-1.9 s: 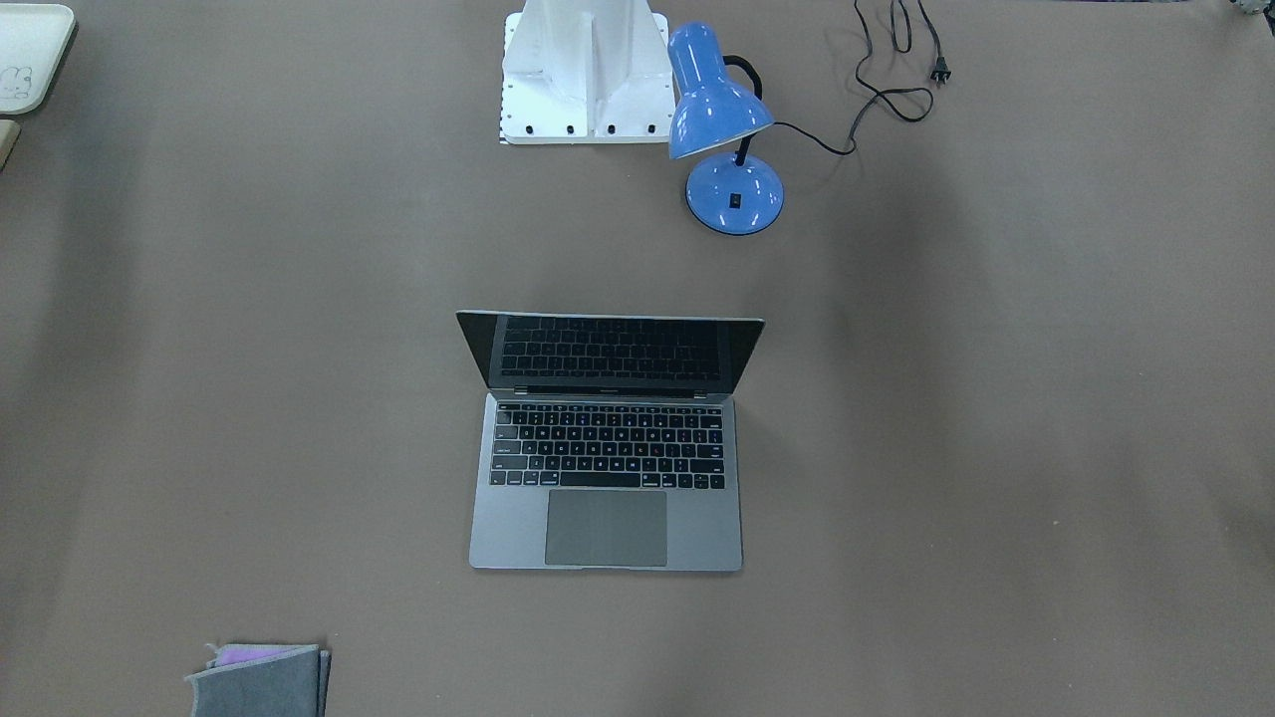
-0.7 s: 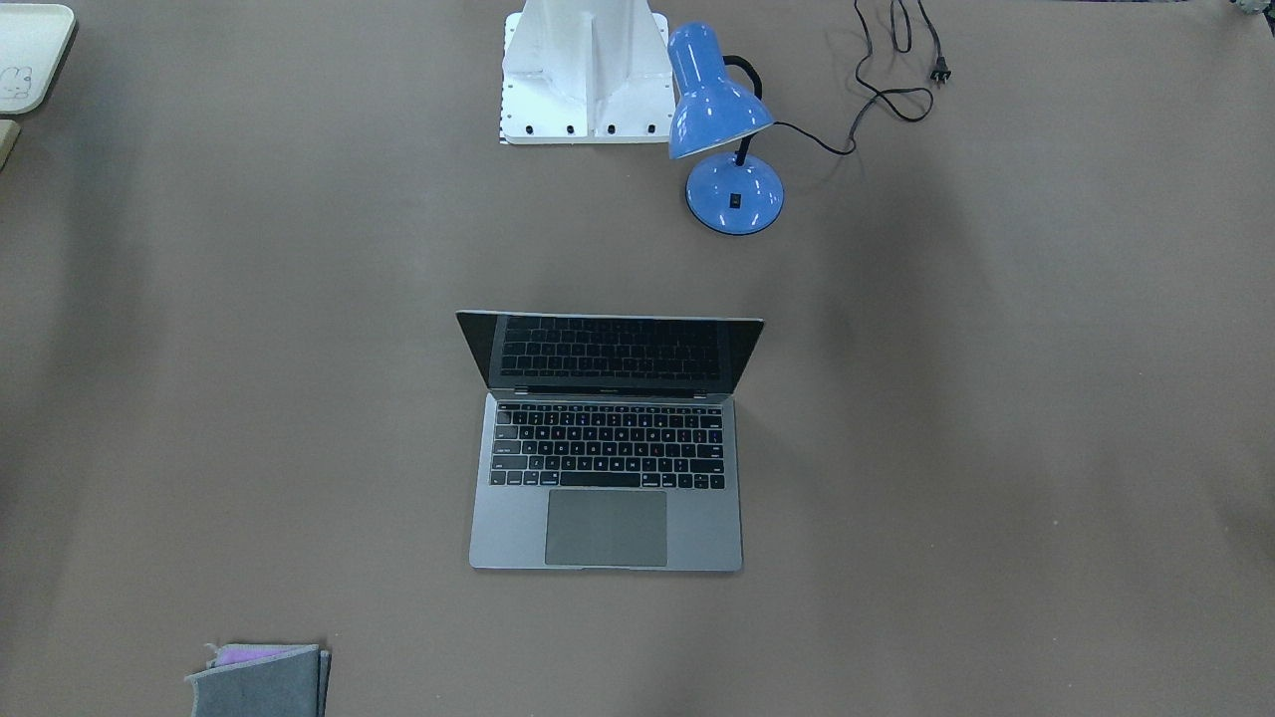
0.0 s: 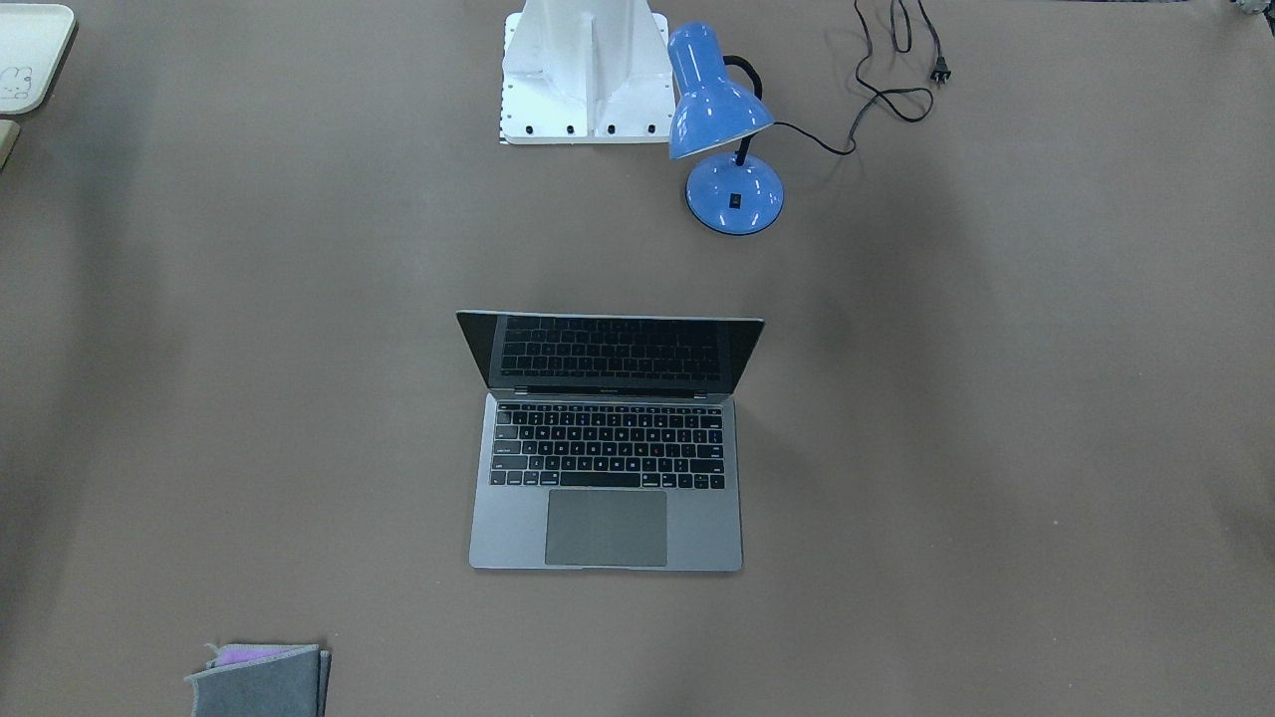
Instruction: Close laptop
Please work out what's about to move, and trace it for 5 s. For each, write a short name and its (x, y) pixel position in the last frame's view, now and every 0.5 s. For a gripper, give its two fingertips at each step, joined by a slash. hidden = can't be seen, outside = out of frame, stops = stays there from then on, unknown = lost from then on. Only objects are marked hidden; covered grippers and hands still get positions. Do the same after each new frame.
robot's left gripper: outside outside outside outside outside (1265, 348)/(1180, 300) (1099, 337)/(1028, 295) (1009, 342)/(937, 305) (919, 343)/(843, 315) (843, 296)/(759, 278) (806, 284)/(724, 269)
robot's right gripper: outside outside outside outside outside outside (144, 244)/(56, 251) (278, 258)/(191, 253) (355, 249)/(269, 239) (408, 246)/(326, 231) (456, 248)/(385, 228)

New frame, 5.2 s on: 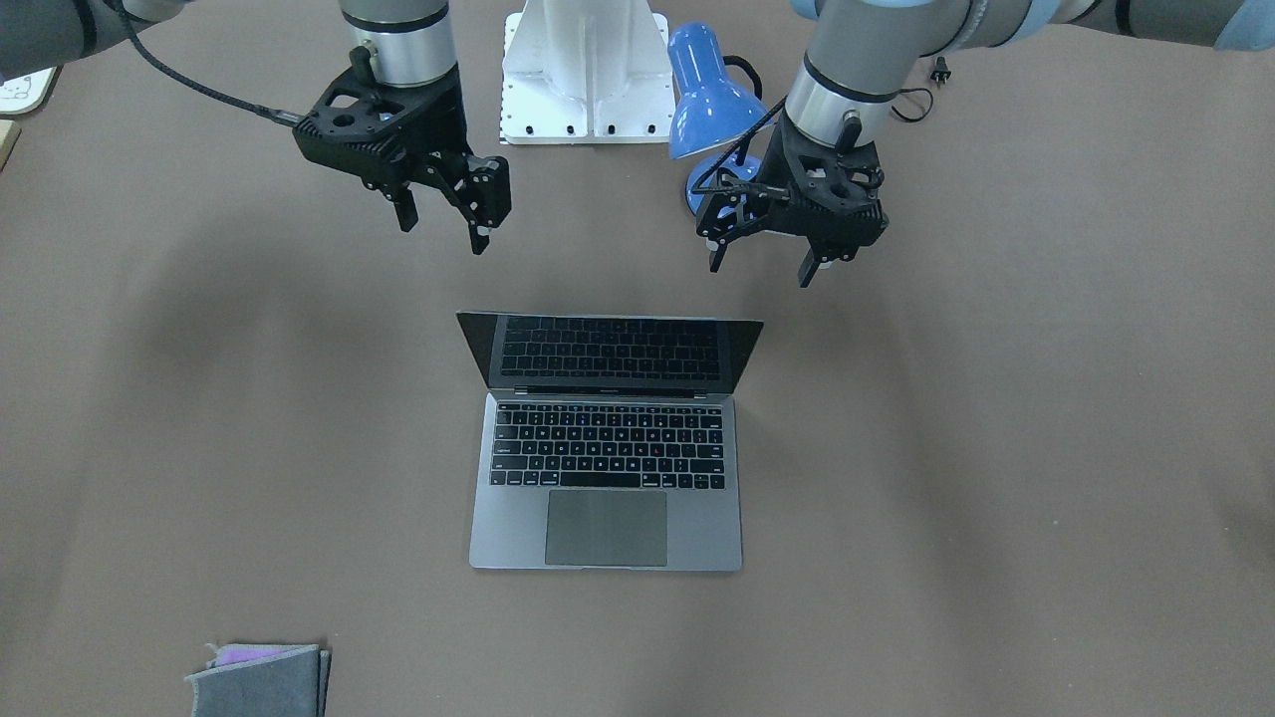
silver laptop: (608, 440) (608, 440) (608, 440) (608, 443) (608, 448) (608, 453) (608, 463) (608, 474) stops
robot's left gripper: (797, 283)/(715, 269) (769, 283)/(692, 268) (733, 289)/(707, 284) (714, 296)/(714, 296) (707, 306)/(707, 306) (716, 341)/(716, 341) (719, 400)/(719, 400) (722, 435)/(722, 435) (722, 466)/(722, 466) (731, 500)/(731, 500) (734, 534)/(734, 534)
robot's right gripper: (479, 251)/(414, 231) (513, 263)/(460, 245) (498, 260)/(494, 259) (504, 277)/(504, 277) (504, 311)/(504, 311) (499, 337)/(499, 337) (498, 370)/(498, 370) (497, 424)/(497, 424) (498, 489)/(498, 489) (512, 519)/(512, 519) (514, 533)/(514, 533)

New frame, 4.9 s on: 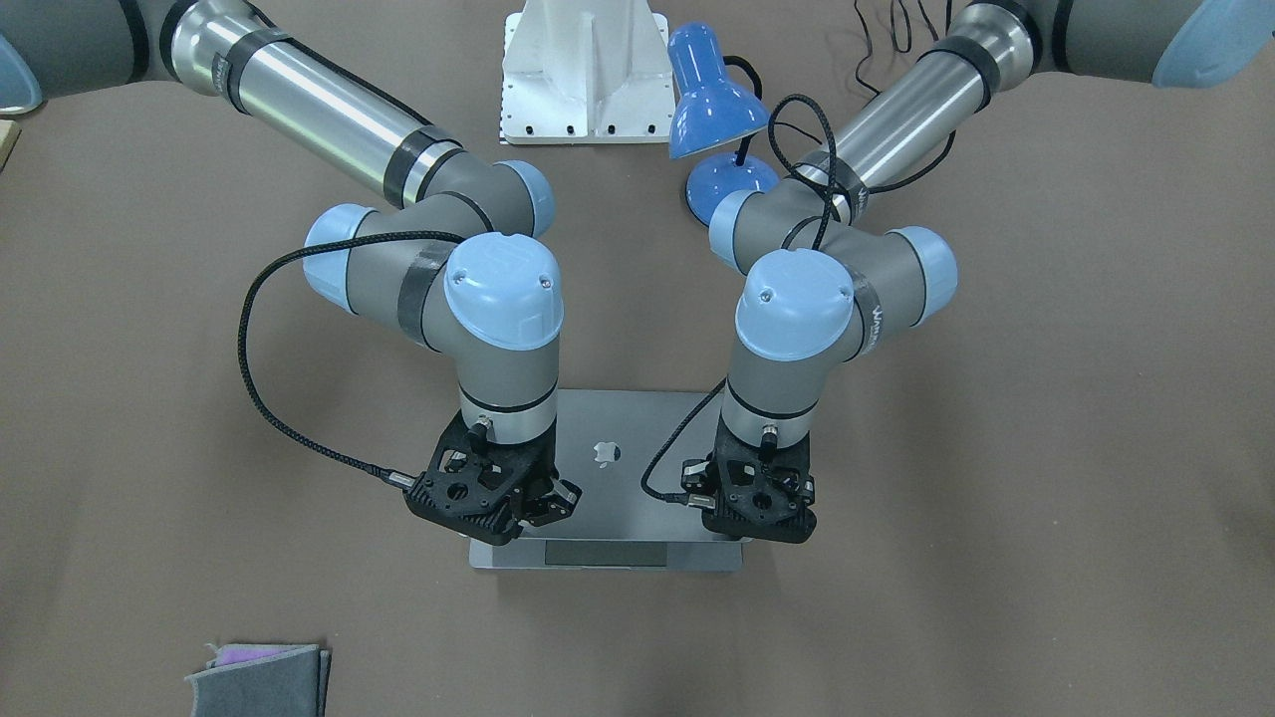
robot's left gripper: (735, 530)/(735, 530) (742, 552)/(742, 552) (748, 563)/(748, 563) (738, 556)/(738, 556) (729, 557)/(729, 557) (724, 544)/(718, 543) (828, 464)/(760, 450) (1027, 348)/(927, 323) outside/(1186, 276) outside outside
robot's right gripper: (514, 530)/(514, 530) (516, 550)/(516, 550) (513, 564)/(513, 564) (513, 564)/(513, 564) (519, 569)/(519, 569) (506, 538)/(495, 536) (406, 454)/(332, 445) (206, 352)/(107, 353) outside outside outside

